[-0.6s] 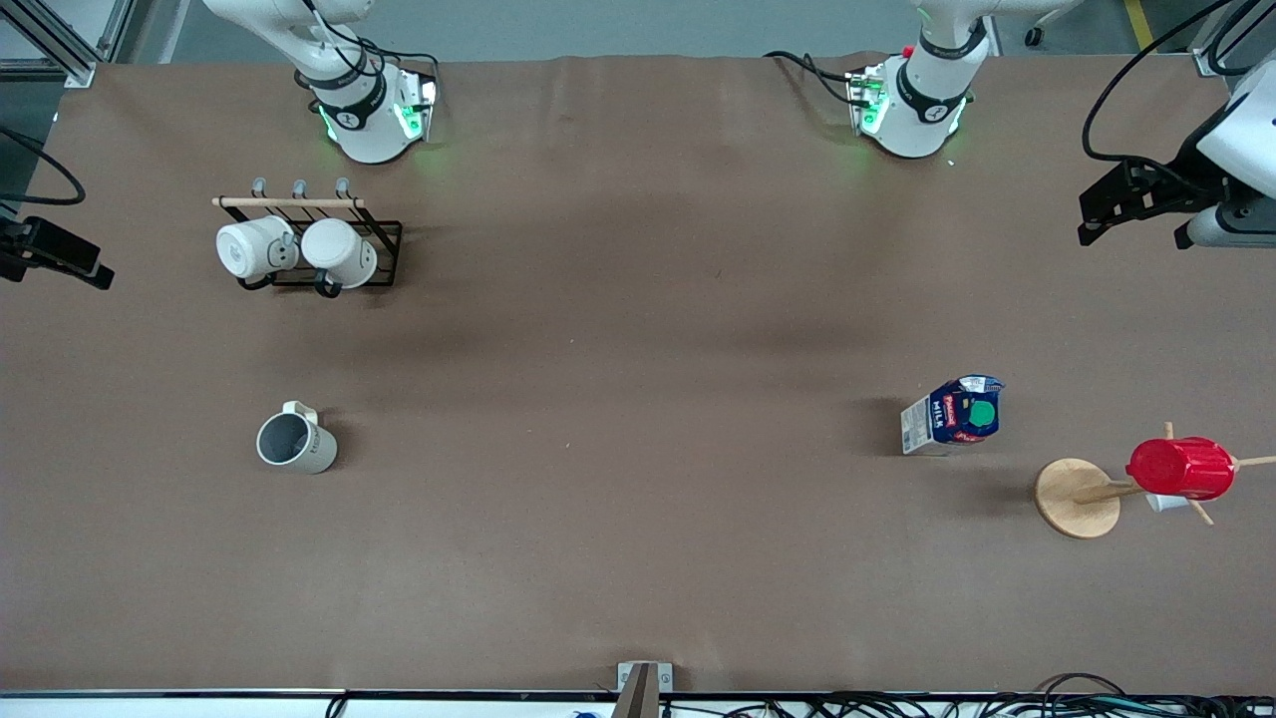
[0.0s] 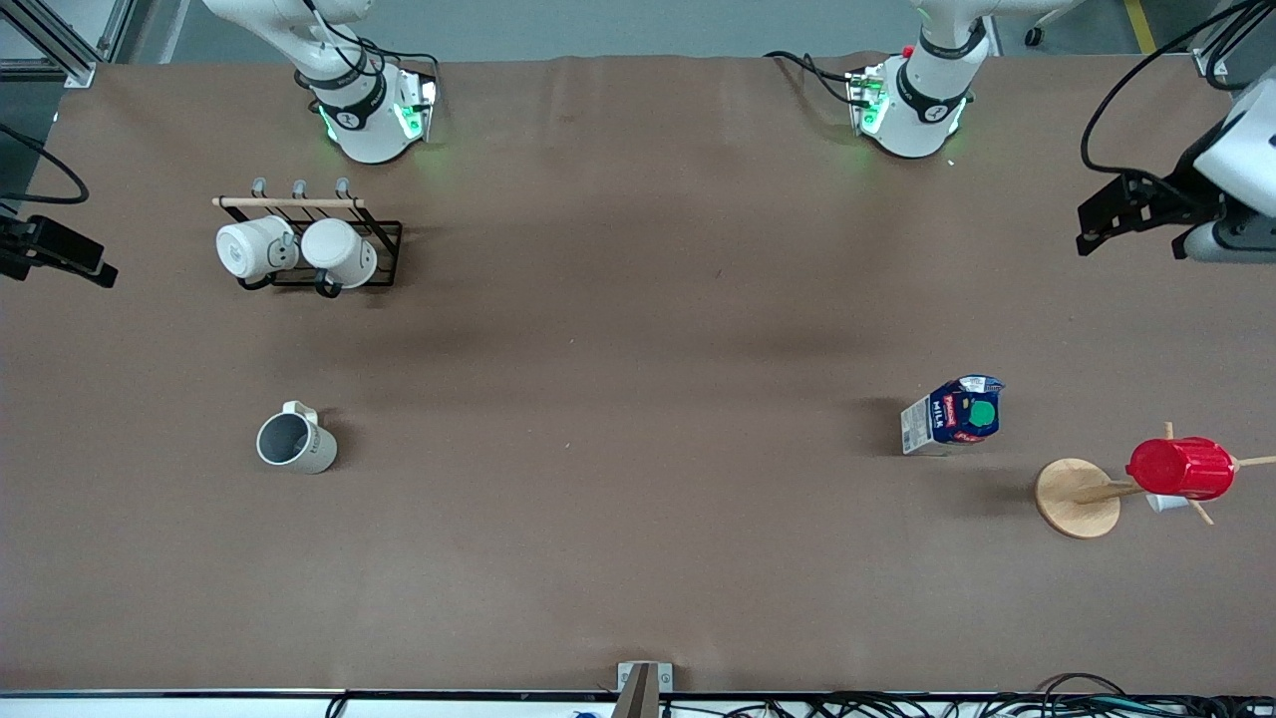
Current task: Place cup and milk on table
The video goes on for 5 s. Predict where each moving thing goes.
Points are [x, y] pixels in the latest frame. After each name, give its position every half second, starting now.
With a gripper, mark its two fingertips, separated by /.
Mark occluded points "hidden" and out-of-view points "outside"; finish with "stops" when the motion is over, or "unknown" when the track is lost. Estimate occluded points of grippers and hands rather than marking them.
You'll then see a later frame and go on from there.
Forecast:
grey mug: [295, 439] [295, 439] [295, 439] [298, 437] [306, 433] [331, 427] [451, 414] [572, 401] [630, 395] stops
blue milk carton: [951, 415] [951, 415] [951, 415] [953, 417] [960, 423] [959, 428] [918, 421] [877, 414] [818, 402] [759, 394] [706, 391]
robot's left gripper: [1083, 250]/[1171, 253] [1024, 356]/[1099, 359] [971, 406]/[1036, 409] [956, 404]/[1011, 407] [960, 408]/[990, 410] [966, 421]/[990, 423] [942, 419]/[964, 420] [896, 410]/[918, 409] [815, 394]/[837, 391] [750, 388]/[771, 384] [694, 387]/[715, 383]
robot's right gripper: [30, 273]/[110, 279] [99, 338]/[172, 339] [201, 426]/[261, 418] [237, 441]/[290, 432] [266, 440]/[285, 437] [287, 429]/[290, 429] [430, 404]/[432, 405] [584, 385]/[586, 386] [611, 382]/[614, 384] [599, 378]/[624, 389] [450, 380]/[509, 409]

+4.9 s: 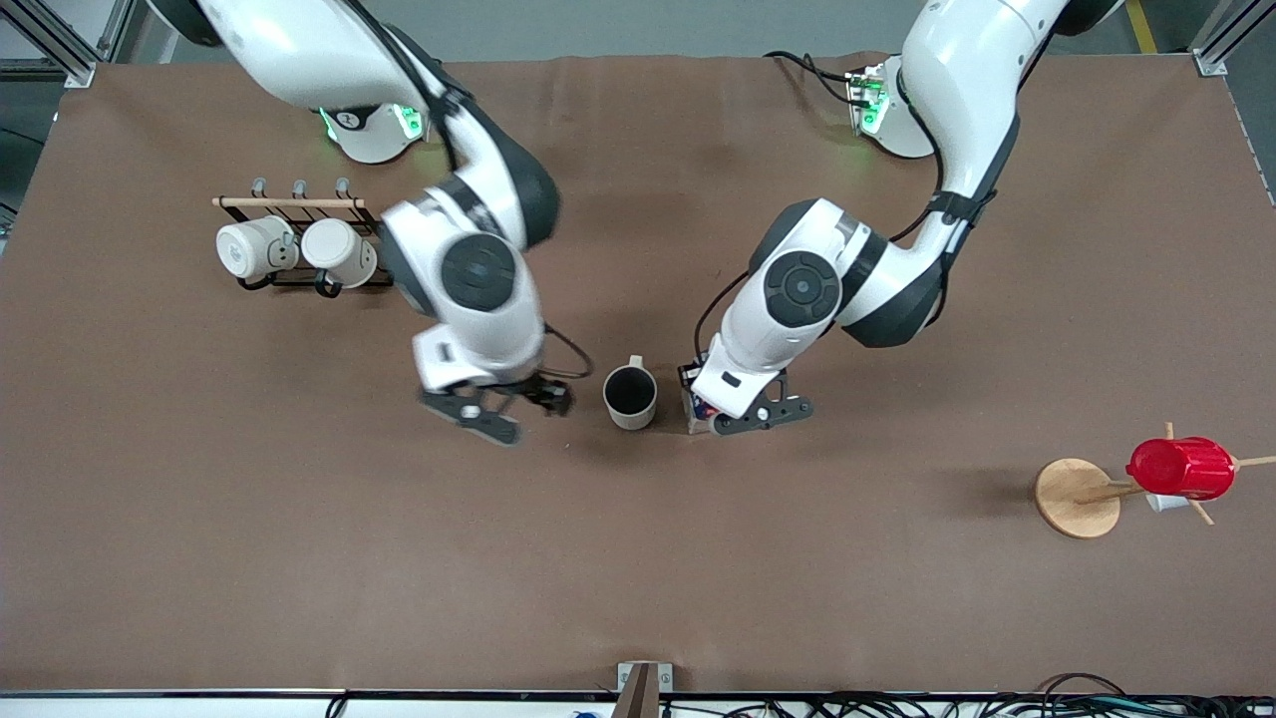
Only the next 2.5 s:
robot's left gripper: [701, 388]/[722, 384] [678, 385]/[699, 382] [665, 388]/[711, 380] [787, 411]/[854, 394] [1002, 341]/[1087, 331] [1050, 270]/[1137, 270]
robot's right gripper: [491, 381]/[547, 408] [205, 351]/[278, 380] [23, 293]/[105, 311] [39, 281]/[114, 293] stops

